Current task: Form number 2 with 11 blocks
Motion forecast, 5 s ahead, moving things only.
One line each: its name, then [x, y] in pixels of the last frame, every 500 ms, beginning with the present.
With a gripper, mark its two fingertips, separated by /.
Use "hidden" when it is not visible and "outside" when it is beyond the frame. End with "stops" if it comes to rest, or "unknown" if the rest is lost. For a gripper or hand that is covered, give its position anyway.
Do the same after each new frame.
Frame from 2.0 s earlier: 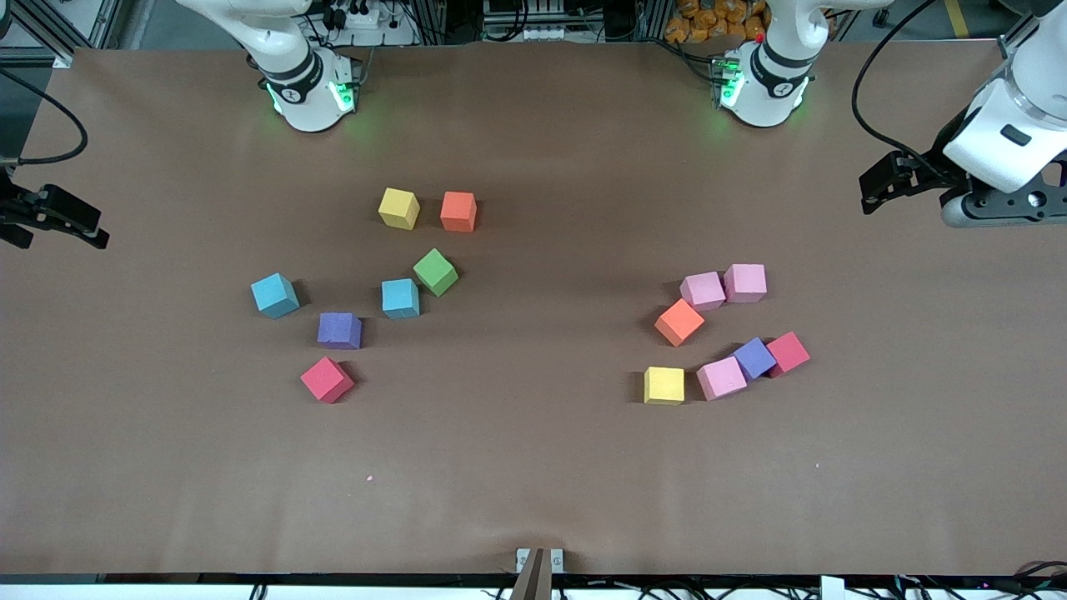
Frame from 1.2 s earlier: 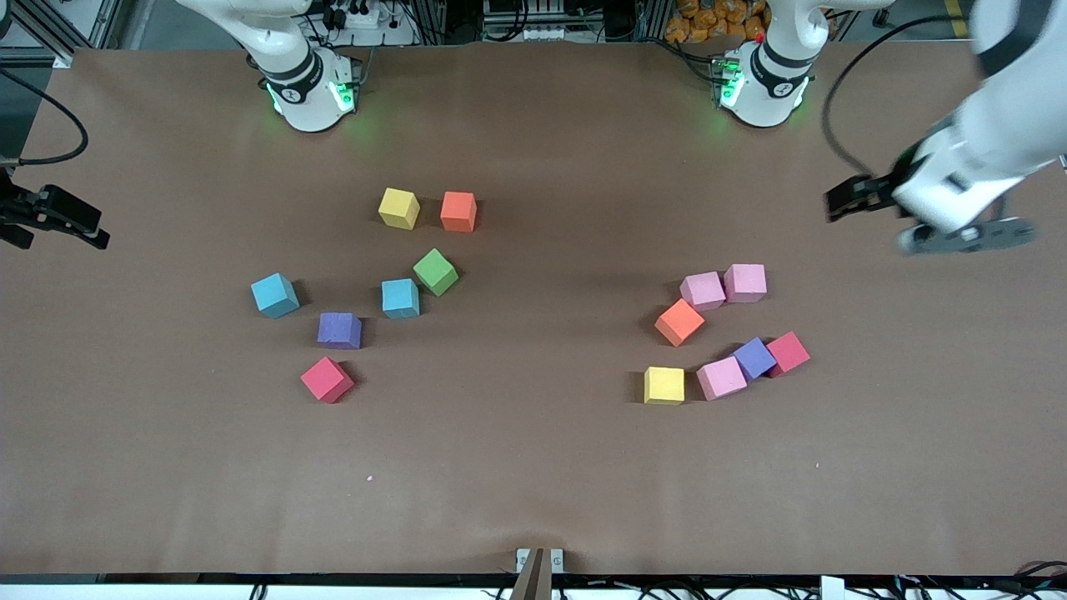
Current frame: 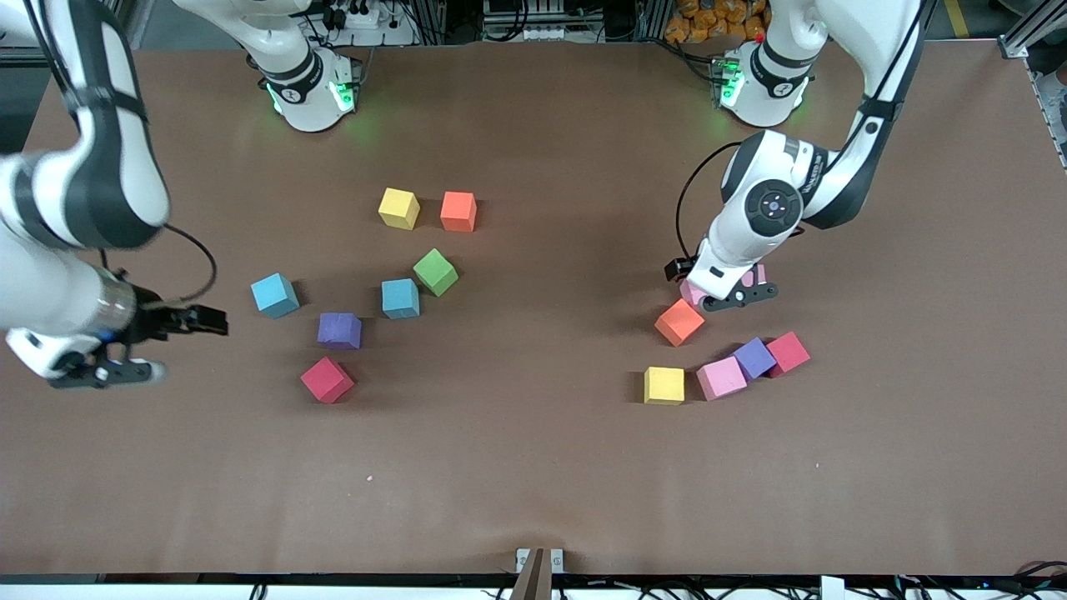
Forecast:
pink cube: [702, 292] [702, 292] [702, 292] [702, 292] [692, 288] hidden [571, 207] [546, 185] [545, 182] [547, 182] hidden
robot's left gripper: [678, 279]/[721, 268] [679, 280]/[722, 270] [684, 290]/[726, 280] [691, 294]/[724, 286] [674, 285]/[701, 281] [599, 237]/[625, 236] [559, 198]/[585, 200] [529, 176]/[554, 178] [529, 178]/[554, 178] [532, 178]/[559, 177] [532, 192]/[574, 187]
robot's right gripper: [173, 336]/[227, 332] [247, 357]/[295, 348] [278, 347]/[321, 340] [297, 342]/[340, 339] [312, 337]/[354, 333] [313, 331]/[355, 327] [318, 330]/[355, 327] [322, 332]/[349, 329] [311, 325]/[337, 319] [326, 323]/[352, 313] [326, 328]/[350, 314]

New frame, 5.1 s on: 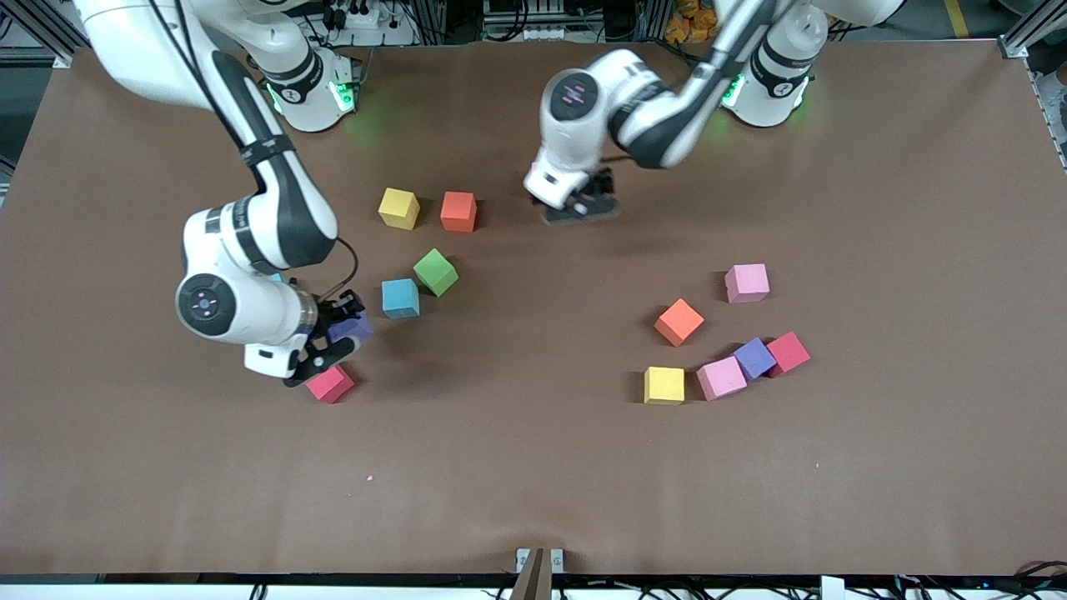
purple cube: [348, 332] [384, 312] [392, 310] hidden [492, 207] [505, 190] [511, 179] stops
pink cube: [745, 282] [745, 282] [745, 282] [745, 282] [745, 282] [745, 282] [745, 282] [732, 276] [712, 266] [693, 239] [674, 221]
robot's left gripper: [547, 206]/[590, 199] [662, 283]/[706, 268] [730, 294]/[776, 285] [747, 295]/[792, 289] [735, 290]/[778, 286] [732, 286]/[775, 282] [735, 285]/[764, 282] [732, 289]/[757, 279] [701, 277]/[720, 258] [686, 252]/[697, 227] [672, 236]/[678, 210]
robot's right gripper: [331, 329]/[356, 314] [369, 328]/[392, 308] [374, 330]/[396, 309] [436, 283]/[451, 257] [478, 228]/[487, 203] [506, 187]/[509, 163] [505, 188]/[507, 165] [510, 187]/[511, 164] [512, 192]/[513, 170] stops

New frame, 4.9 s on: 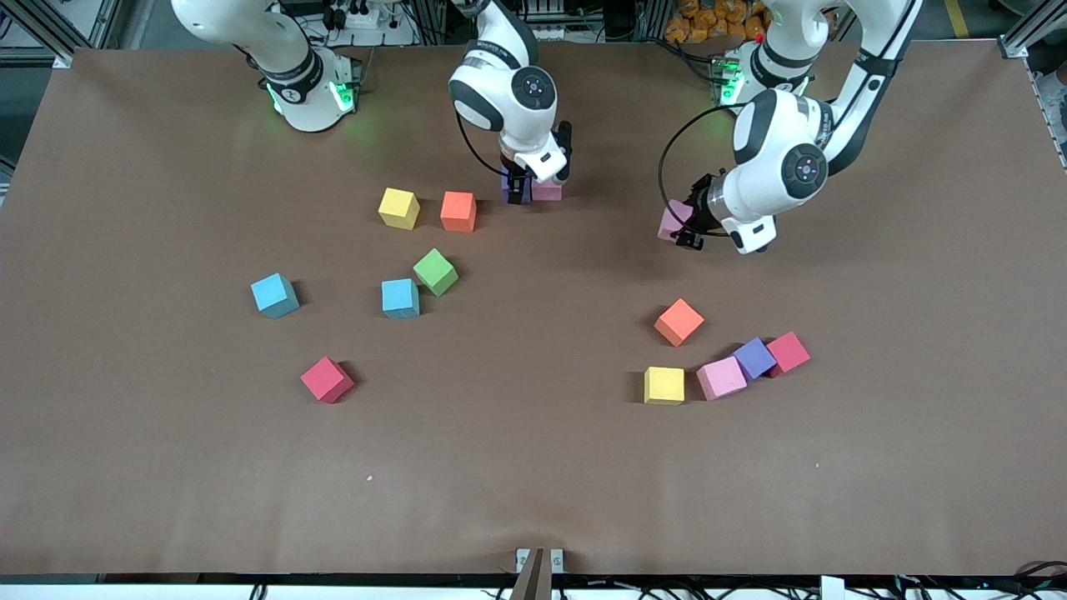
pink cube: [677, 222] [653, 213] [630, 205] [607, 197] [595, 189] [586, 184] stops
robot's left gripper: [674, 237]/[681, 210] [647, 227]/[649, 201] [623, 220]/[621, 194] [606, 209]/[604, 183] [593, 201]/[592, 177] [585, 196]/[584, 172] [580, 195]/[579, 171] [576, 190]/[576, 166] [577, 201]/[577, 165] [587, 228]/[584, 188] [589, 230]/[586, 188]
robot's right gripper: [512, 198]/[514, 164] [513, 184]/[517, 146] [485, 205]/[492, 165] [468, 203]/[473, 163] [462, 208]/[466, 170] [457, 212]/[462, 174] [458, 213]/[462, 175] [459, 217]/[463, 179] [460, 221]/[464, 183] [455, 232]/[457, 194] [455, 235]/[455, 197]

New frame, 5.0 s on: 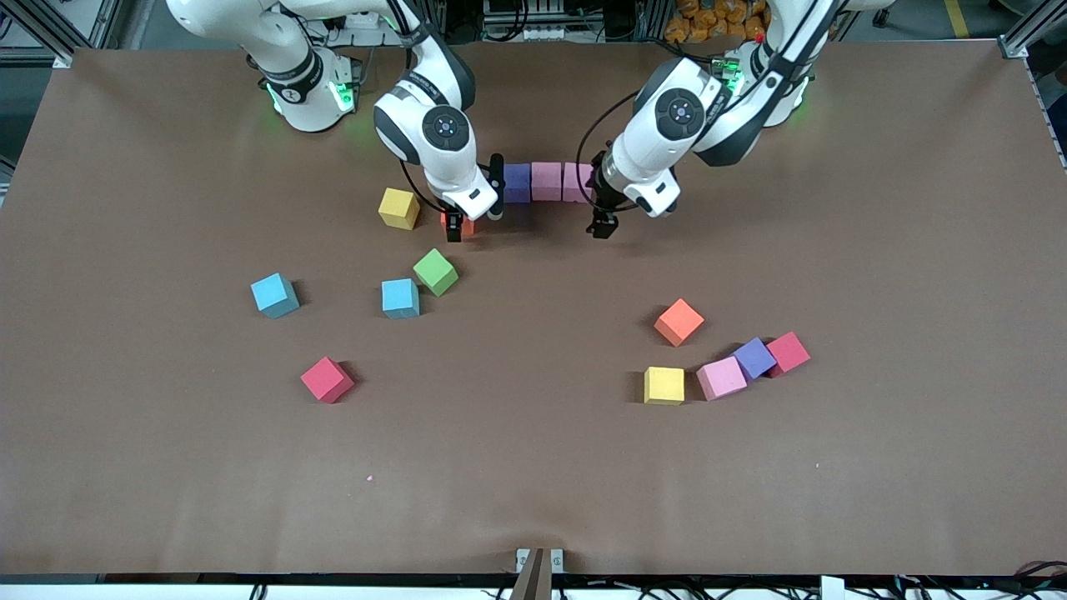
orange cube: [457, 215] [458, 217] [461, 219] [471, 220] [496, 224] [535, 234] [568, 233] [579, 219] stops
robot's left gripper: [590, 231]/[588, 189] [635, 269]/[640, 225] [672, 298]/[695, 261] [684, 344]/[711, 310] [681, 356]/[709, 323] [681, 346]/[709, 313] [672, 340]/[699, 306] [667, 337]/[695, 304] [669, 334]/[689, 311] [668, 335]/[685, 317] [674, 338]/[692, 320]
robot's right gripper: [455, 235]/[456, 197] [457, 229]/[457, 201] [457, 227]/[458, 201] [467, 228]/[471, 201] [491, 223]/[504, 201] [526, 234]/[546, 219] [561, 230]/[584, 222] [569, 215]/[592, 209] stops

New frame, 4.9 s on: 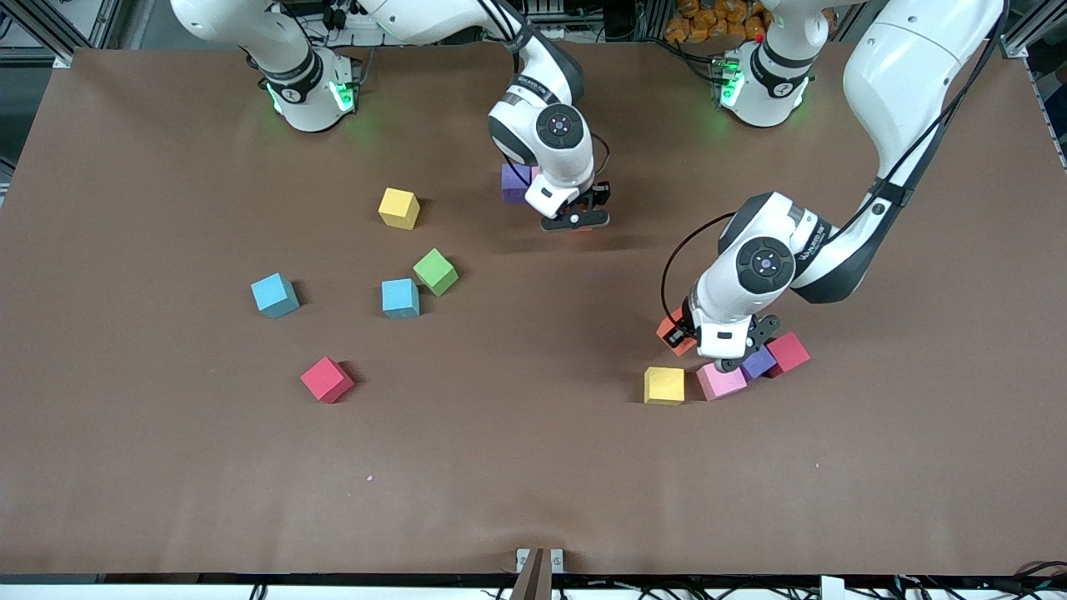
orange cube: [680, 332] [677, 330] [675, 324] [672, 320] [660, 314] [618, 292] [603, 274] [585, 254] [584, 244] [579, 236] [579, 235]
robot's left gripper: [673, 338]/[691, 321] [669, 335]/[688, 318] [668, 328]/[688, 311] [665, 326]/[684, 309] [655, 321]/[675, 305] [606, 292]/[630, 280] [585, 277]/[609, 270] [568, 257]/[592, 252] [568, 245]/[591, 242] [564, 238]/[588, 236] [565, 237]/[588, 234]
robot's right gripper: [565, 211]/[589, 208] [565, 211]/[589, 208] [565, 209]/[588, 207] [561, 206]/[591, 202] [544, 210]/[587, 209] [487, 249]/[531, 248] [449, 277]/[491, 264] [437, 288]/[474, 264] [424, 298]/[457, 270] stops

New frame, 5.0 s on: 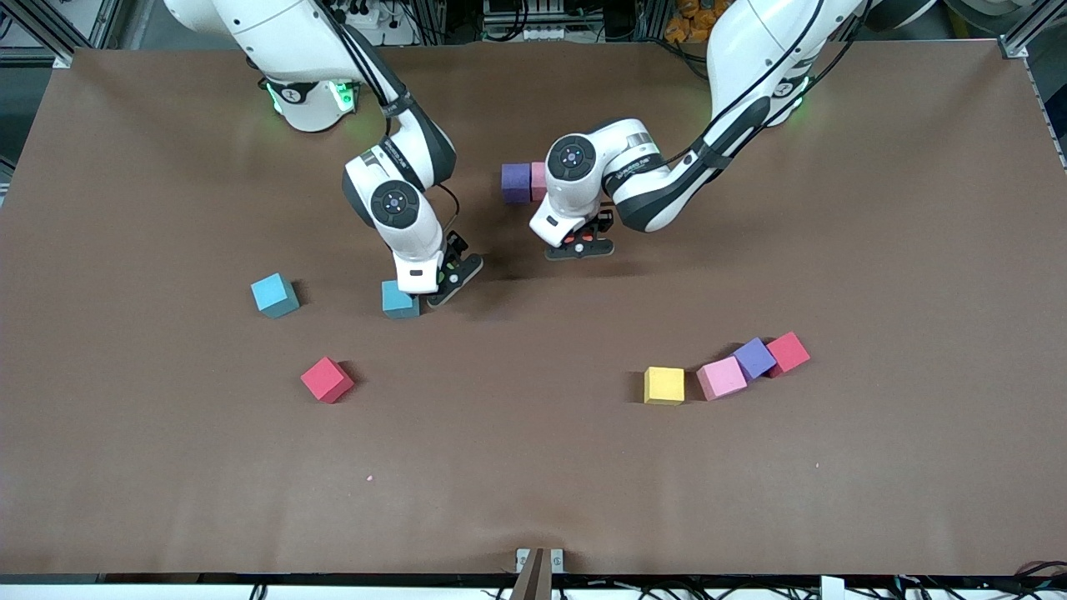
green cube: [435, 272] hidden hidden [476, 273] [522, 251] [538, 244] [544, 240] stops
robot's left gripper: [565, 236]/[588, 234] [561, 233]/[596, 229] [563, 250]/[606, 243] [605, 296]/[649, 280] [684, 343]/[728, 324] [700, 367]/[748, 356] [722, 368]/[772, 373] [724, 360]/[767, 389] [725, 360]/[758, 399] [715, 363]/[742, 405] [712, 364]/[737, 405]
robot's right gripper: [425, 290]/[455, 262] [420, 286]/[449, 256] [429, 282]/[446, 264] [468, 282]/[478, 259] [516, 259]/[521, 236] [537, 252]/[539, 231] [539, 249]/[541, 228] [543, 247]/[545, 226] [545, 246]/[547, 225] stops

